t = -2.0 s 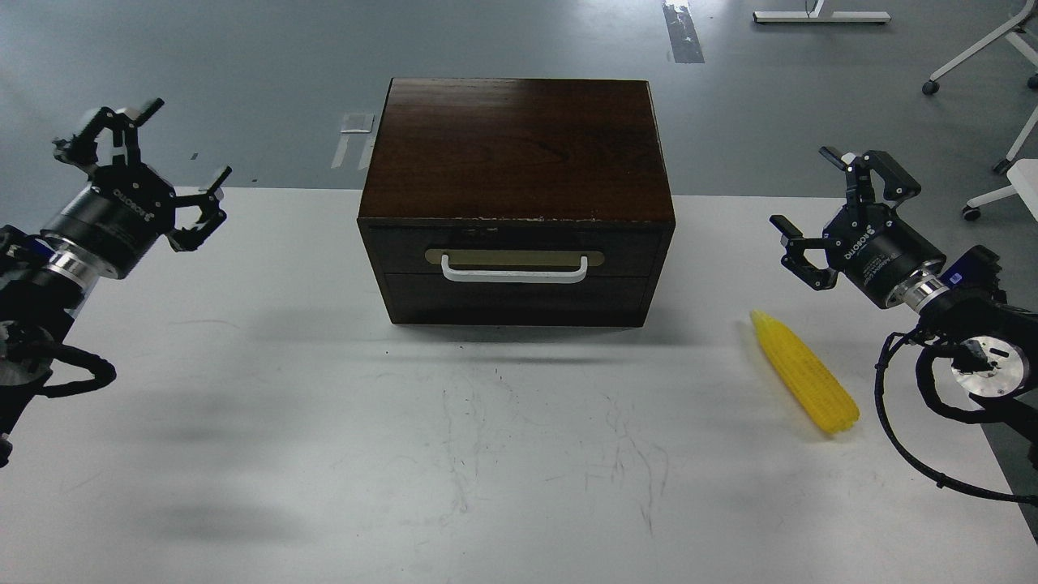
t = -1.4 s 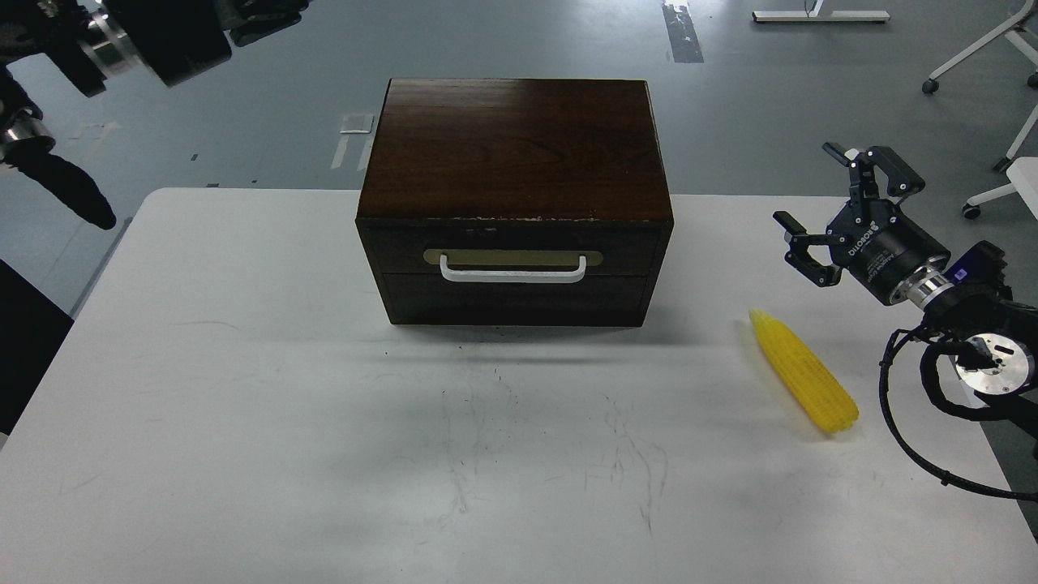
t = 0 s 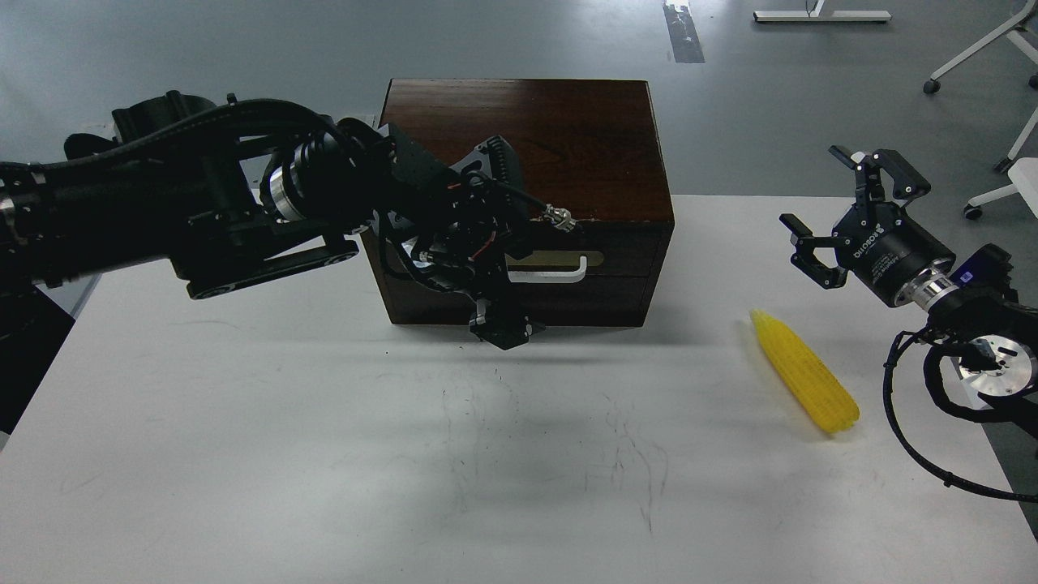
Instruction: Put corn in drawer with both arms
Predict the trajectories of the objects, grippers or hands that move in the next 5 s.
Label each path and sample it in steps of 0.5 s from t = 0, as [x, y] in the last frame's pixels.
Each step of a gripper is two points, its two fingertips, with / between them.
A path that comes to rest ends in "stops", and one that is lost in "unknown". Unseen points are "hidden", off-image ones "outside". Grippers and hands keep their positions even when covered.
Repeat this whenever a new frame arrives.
wooden drawer with white handle: [516, 243] [516, 243] [516, 243] [516, 245] [517, 257] [517, 279] [516, 292] stops
robot's left gripper: [540, 318]/[528, 248] [530, 325]/[518, 255] [523, 325]/[511, 256] [515, 335]/[504, 267] [526, 369]/[520, 297] [529, 417]/[531, 340] [518, 441]/[524, 361] [507, 427]/[518, 347] [495, 421]/[513, 343] [504, 414]/[525, 335] [578, 367]/[585, 270]

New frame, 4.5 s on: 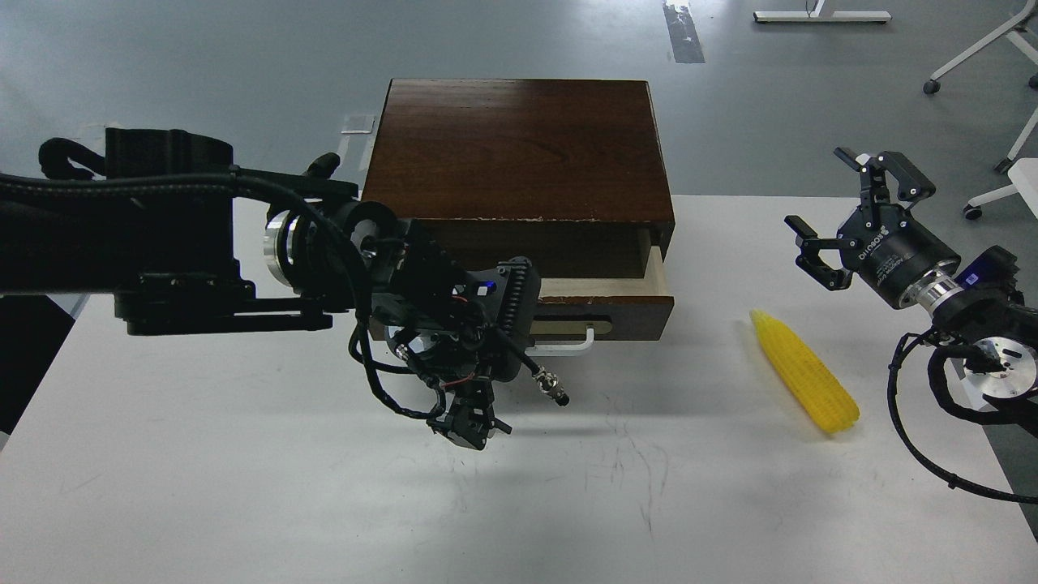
yellow corn cob: [806, 373] [806, 373] [806, 373] [806, 373] [806, 373] [806, 373] [806, 372] [805, 348] [764, 138] [531, 161] [487, 231]
robot's left gripper: [503, 414]/[524, 335] [564, 378]/[576, 285] [541, 107]/[507, 127] outside/[295, 65] [235, 55]/[288, 123] [243, 56]/[296, 124] [242, 55]/[295, 124] [246, 59]/[298, 128] [241, 55]/[296, 124] [231, 44]/[288, 114] [224, 39]/[282, 110]
robot's right gripper: [847, 141]/[798, 203] [850, 143]/[801, 205] [853, 145]/[805, 208] [835, 161]/[806, 226] [813, 223]/[843, 254] [807, 343]/[858, 328] [790, 372]/[830, 355] [812, 370]/[817, 368] [771, 137]/[778, 132] [568, 168]/[572, 158] [524, 227]/[524, 215]

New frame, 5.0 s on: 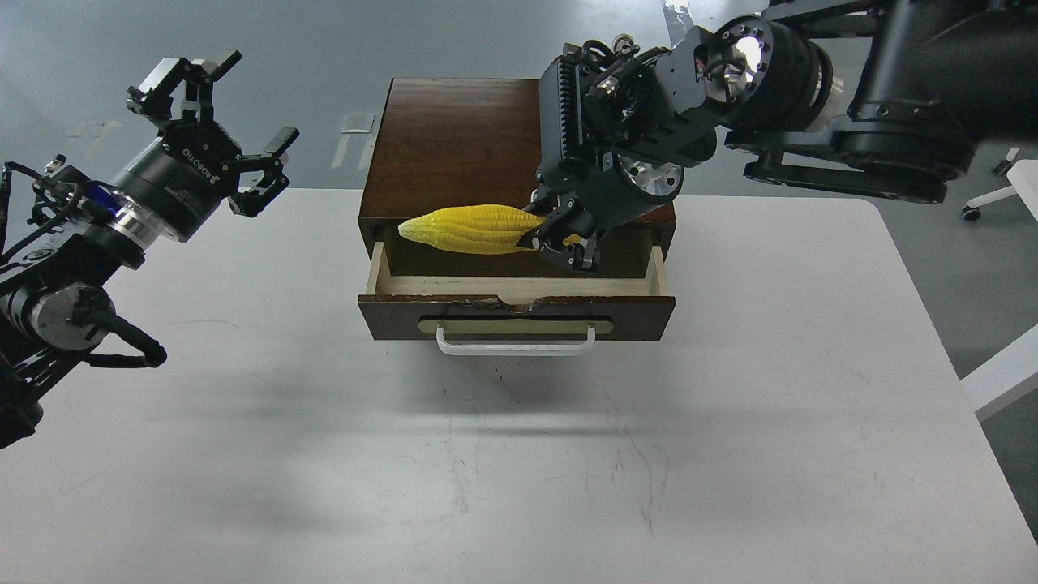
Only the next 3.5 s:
yellow corn cob: [487, 230] [516, 250] [518, 257] [524, 262] [529, 264] [525, 281] stops
robot's left gripper: [224, 39]/[282, 110] [224, 38]/[282, 110] [224, 39]/[282, 111] [224, 39]/[282, 111] [222, 35]/[281, 107] [227, 40]/[285, 111] [243, 49]/[301, 118] [260, 74]/[318, 140]
robot's right gripper: [523, 226]/[523, 215] [549, 257]/[548, 226] [555, 276]/[554, 230] [554, 281]/[554, 225] [516, 194]/[543, 128] [630, 15]/[657, 59] [814, 56]/[776, 127] [786, 124]/[745, 188]

